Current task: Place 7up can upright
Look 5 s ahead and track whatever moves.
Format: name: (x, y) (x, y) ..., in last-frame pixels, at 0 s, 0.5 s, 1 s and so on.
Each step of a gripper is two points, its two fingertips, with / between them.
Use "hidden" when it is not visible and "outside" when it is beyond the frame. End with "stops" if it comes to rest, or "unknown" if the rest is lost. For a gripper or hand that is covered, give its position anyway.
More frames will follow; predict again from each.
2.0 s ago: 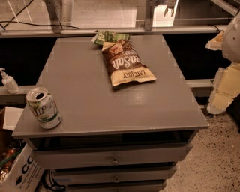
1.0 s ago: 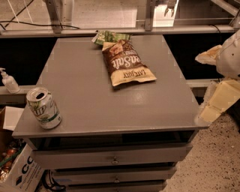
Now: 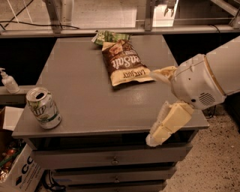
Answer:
robot gripper: (150, 75)/(149, 143) (153, 73)/(151, 142) (149, 75)/(147, 144) (133, 80)/(128, 149) (114, 83)/(105, 150) (105, 86)/(96, 152) (96, 89)/(86, 155) (90, 88)/(77, 150) (81, 88)/(66, 146) (71, 90)/(53, 147) (61, 90)/(41, 146)

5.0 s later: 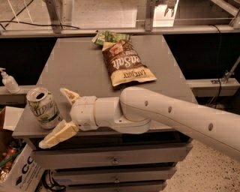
7up can: (44, 108) (44, 108) (43, 108) (45, 99) (47, 89) (43, 90) (39, 90) (36, 92) (36, 93) (38, 91) (39, 87)
robot gripper: (61, 90)/(41, 146) (52, 92)/(33, 140) (42, 100)/(30, 127) (44, 91)/(34, 118) (47, 82)/(38, 108) (44, 80)/(38, 109) (42, 78)/(38, 110) (34, 76)/(40, 108) (33, 77)/(40, 109) (31, 73)/(42, 101) (28, 71)/(43, 94)

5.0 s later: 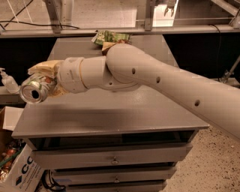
7up can: (39, 87) (39, 86) (42, 83) (50, 82) (56, 84) (56, 85) (58, 86) (56, 85) (53, 84) (52, 84) (54, 85)
robot gripper: (28, 71)/(43, 94) (28, 71)/(43, 92) (26, 70)/(45, 86) (34, 71)/(51, 80) (40, 73)/(54, 79) (38, 75)/(51, 79) (41, 80)/(50, 77) (38, 81)/(49, 73) (35, 81)/(48, 70) (33, 84)/(48, 68) (36, 89)/(49, 69)

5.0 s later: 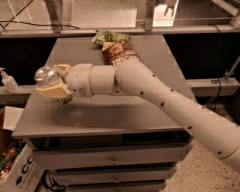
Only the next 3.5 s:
7up can: (54, 85) (56, 91) (57, 92) (57, 92) (56, 94) stops
robot gripper: (36, 89)/(49, 69) (38, 95)/(52, 75) (40, 95)/(53, 76) (40, 95)/(54, 76) (42, 103)/(59, 76) (50, 114)/(71, 74) (63, 120)/(91, 71) (81, 120)/(112, 71)

